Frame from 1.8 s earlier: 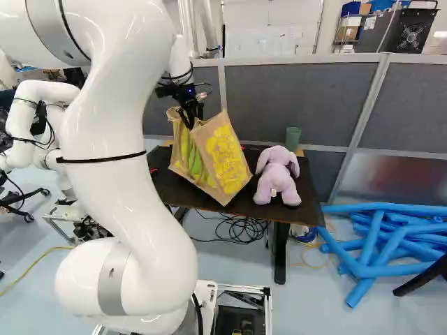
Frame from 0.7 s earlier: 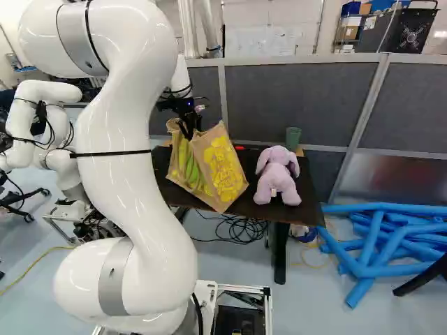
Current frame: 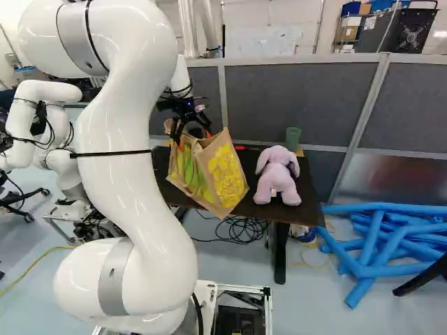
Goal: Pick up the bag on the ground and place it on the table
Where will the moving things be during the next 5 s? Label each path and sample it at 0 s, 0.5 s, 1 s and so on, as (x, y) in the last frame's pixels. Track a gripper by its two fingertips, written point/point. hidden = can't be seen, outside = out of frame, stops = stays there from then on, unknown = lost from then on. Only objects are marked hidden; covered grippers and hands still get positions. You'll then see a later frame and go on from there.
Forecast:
tan tote bag with yellow and green print: (207, 172) (207, 172) (207, 172) (207, 172) (207, 172) (208, 169) (209, 165) (212, 156) (215, 147) (217, 144) (217, 142)
robot's right gripper: (187, 153)/(207, 144) (183, 148)/(208, 138) (181, 142)/(207, 131) (179, 136)/(206, 126) (175, 128)/(205, 119) stops

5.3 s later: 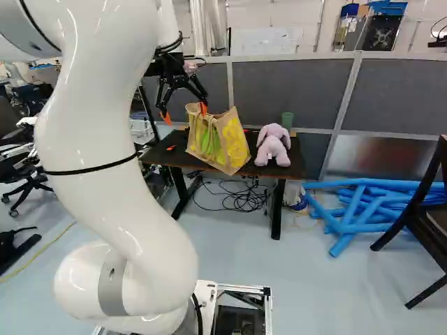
robot's right gripper: (174, 127)/(205, 118) (175, 129)/(206, 119) (178, 133)/(207, 123) (181, 138)/(210, 127) (185, 143)/(212, 132) (188, 148)/(215, 138) (191, 151)/(218, 143) (192, 154)/(221, 148) (193, 155)/(222, 153) (193, 157)/(223, 156) (193, 158)/(224, 158)

